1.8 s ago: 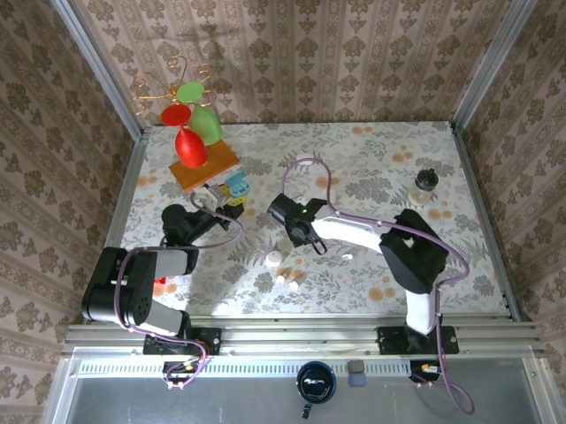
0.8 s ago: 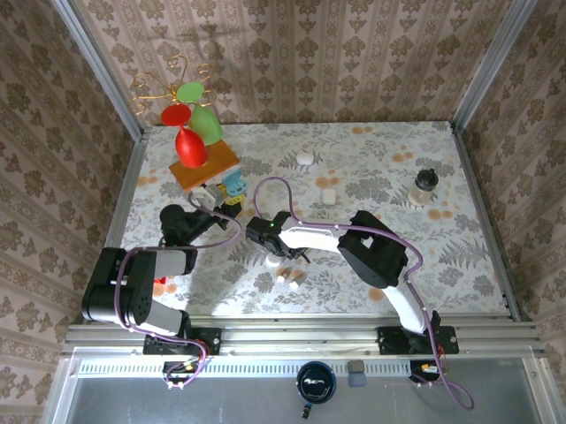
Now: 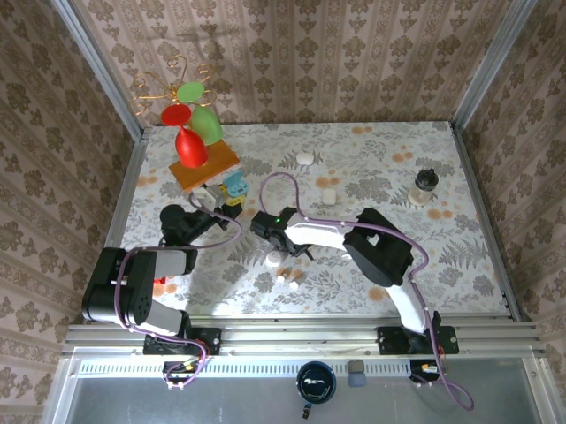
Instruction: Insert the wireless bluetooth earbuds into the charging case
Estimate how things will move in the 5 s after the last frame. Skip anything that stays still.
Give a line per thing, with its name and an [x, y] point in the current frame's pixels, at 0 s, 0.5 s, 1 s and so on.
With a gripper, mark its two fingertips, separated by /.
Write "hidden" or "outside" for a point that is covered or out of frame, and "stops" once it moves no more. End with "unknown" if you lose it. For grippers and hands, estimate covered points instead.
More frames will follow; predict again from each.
blue charging case: [235, 185] [251, 192] [265, 195] [276, 199] [283, 201] [283, 202] [283, 202] [280, 202] [279, 205] [279, 206] [279, 195]
robot's left gripper: [236, 187]/[243, 195] [253, 195]/[259, 204] [266, 197]/[272, 206] [276, 201]/[281, 210] [283, 204]/[287, 214] [283, 204]/[288, 214] [282, 204]/[287, 214] [279, 204]/[284, 214] [277, 205]/[282, 215] [277, 204]/[282, 214] [277, 194]/[283, 202]
robot's right gripper: [308, 238]/[312, 235] [316, 220]/[320, 220] [295, 205]/[298, 206] [285, 200]/[287, 200] [279, 203]/[282, 203] [278, 205]/[281, 205] [275, 205]/[283, 204] [279, 203]/[288, 202] [271, 185]/[281, 183] [273, 194]/[282, 192] [294, 185]/[304, 190]

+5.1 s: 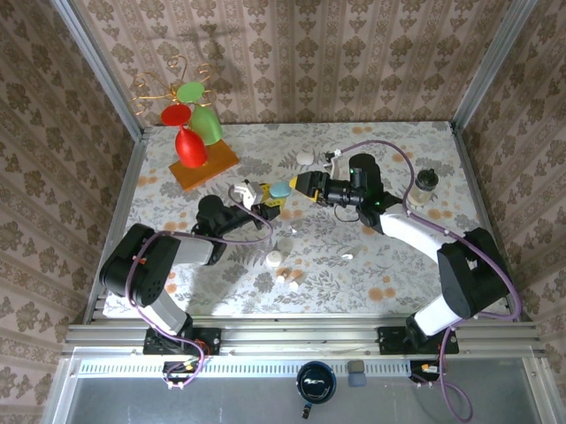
blue charging case: [279, 190] [281, 189] [282, 188] [315, 197] [334, 215] [338, 217] stops
robot's left gripper: [279, 189]/[285, 198] [282, 188]/[288, 196] [281, 186]/[289, 199] [277, 194]/[290, 216] [275, 196]/[290, 222] [271, 196]/[288, 222] [271, 183]/[290, 206] [268, 192]/[287, 213] [264, 199]/[284, 219] stops
robot's right gripper: [291, 183]/[299, 189] [286, 184]/[290, 190] [288, 185]/[290, 188] [319, 193]/[322, 197] [340, 213]/[344, 217] [343, 212]/[355, 220] [344, 199]/[359, 206] [331, 191]/[348, 197] [308, 152]/[324, 157] [296, 142]/[309, 148] [293, 153]/[306, 160]

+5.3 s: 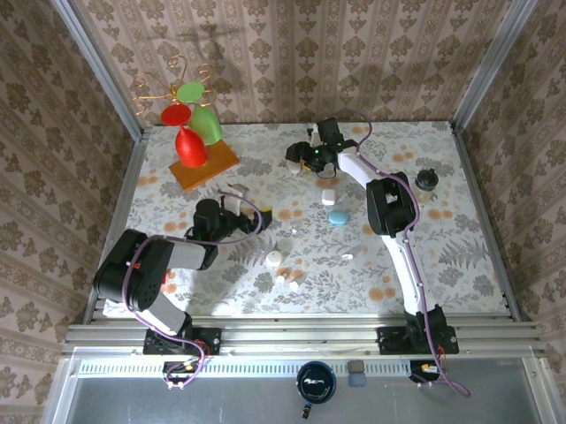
white oval charging case: [294, 166] [291, 166] hidden hidden hidden hidden [285, 182] [308, 201] [309, 202] [309, 203] [314, 207]
robot's left gripper: [249, 196]/[272, 208] [251, 185]/[277, 192] [263, 162]/[290, 168] [272, 161]/[296, 168] [279, 165]/[297, 170] [283, 168]/[293, 171] [277, 171]/[285, 175] [300, 200]/[305, 209] [306, 201]/[310, 210] [307, 202]/[311, 212] [306, 192]/[316, 216]
robot's right gripper: [287, 157]/[300, 164] [288, 165]/[301, 171] [316, 169]/[330, 175] [320, 186]/[335, 192] [320, 186]/[335, 191] [321, 187]/[335, 192] [323, 178]/[336, 184] [320, 188]/[330, 193] [317, 198]/[324, 203] [317, 201]/[322, 204] [321, 203]/[324, 206]

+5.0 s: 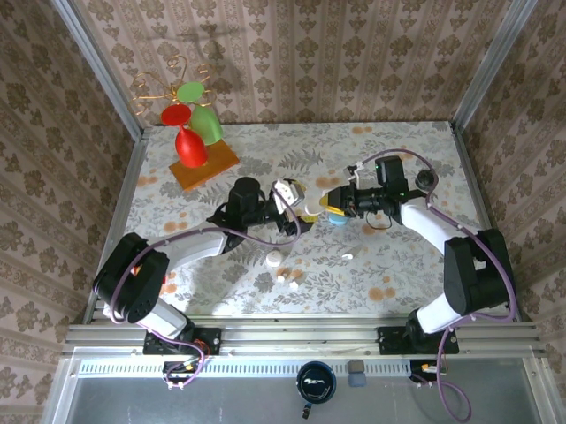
white oval charging case: [314, 207] [315, 185] [314, 172] [313, 169] [312, 169] [311, 169] [311, 169] [311, 169] [309, 171] [306, 178] [302, 186]
robot's left gripper: [305, 190]/[316, 216] [290, 167]/[307, 193] [302, 163]/[314, 188] [310, 163]/[319, 185] [312, 167]/[318, 182] [312, 166]/[318, 180] [312, 167]/[318, 180] [312, 167]/[318, 180] [314, 170]/[317, 179] [310, 177]/[314, 186] [304, 188]/[307, 197]
robot's right gripper: [322, 202]/[325, 205] [324, 180]/[325, 184] [324, 171]/[323, 175] [322, 170]/[321, 174] [321, 170]/[320, 173] [320, 169]/[319, 173] [320, 169]/[319, 173] [320, 170]/[319, 174] [319, 169]/[318, 174] [328, 164]/[326, 177] [308, 189]/[324, 175]

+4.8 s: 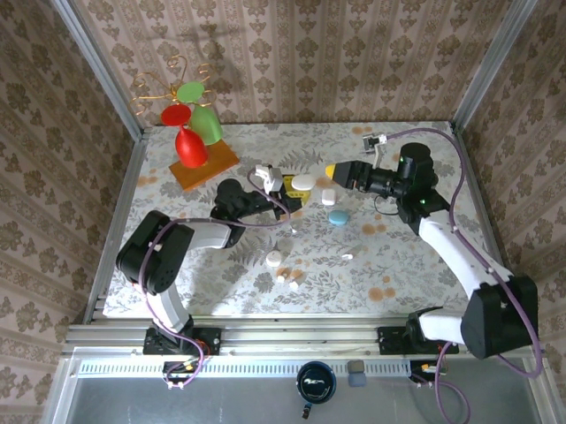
white oval charging case: [303, 182] [300, 191] [298, 190] [296, 189] [289, 184] [279, 176] [271, 170] stops
white earbud: [294, 285] [294, 285] [294, 285] [294, 285] [294, 285] [294, 285] [294, 285] [294, 285] [294, 285] [308, 271] [323, 258]
robot's left gripper: [307, 183]/[310, 192] [303, 192]/[306, 201] [302, 192]/[305, 201] [301, 193]/[303, 202] [298, 191]/[301, 201] [283, 180]/[287, 189] [273, 173]/[278, 182] stops
robot's right gripper: [326, 169]/[335, 171] [300, 201]/[317, 178] [302, 196]/[319, 174] [302, 184]/[321, 164] [305, 183]/[325, 164] [308, 205]/[327, 198] [288, 261]/[304, 259] [292, 282]/[302, 281] [294, 282]/[298, 282] [316, 252]/[320, 253] [334, 240]/[341, 243]

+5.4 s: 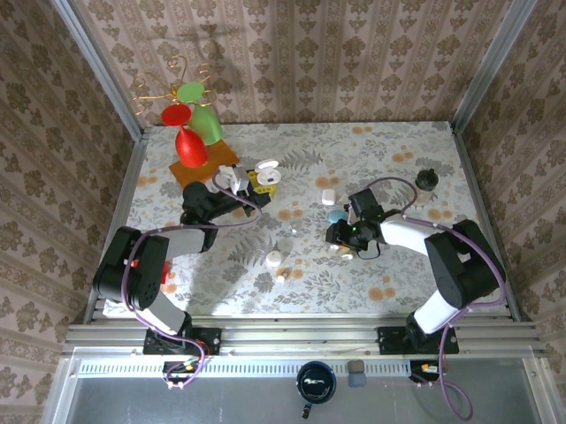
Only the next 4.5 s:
white oval charging case: [268, 173] [264, 171] [261, 169] [251, 167] [246, 166] [247, 167] [248, 167] [254, 170] [273, 180] [285, 187]
robot's left gripper: [272, 176]/[276, 185] [272, 176]/[276, 185] [268, 173]/[273, 183] [250, 168]/[256, 176] [249, 169]/[256, 177] [251, 170]/[258, 178] [253, 170]/[259, 179] [257, 172]/[263, 181] [277, 184]/[281, 194] [292, 193]/[293, 204]
robot's right gripper: [328, 240]/[339, 243] [315, 248]/[327, 251] [312, 248]/[326, 250] [311, 243]/[325, 237] [317, 248]/[326, 241] [318, 249]/[324, 244] [320, 246]/[323, 243] [323, 240]/[326, 238] [320, 202]/[323, 201] [301, 187]/[303, 186]

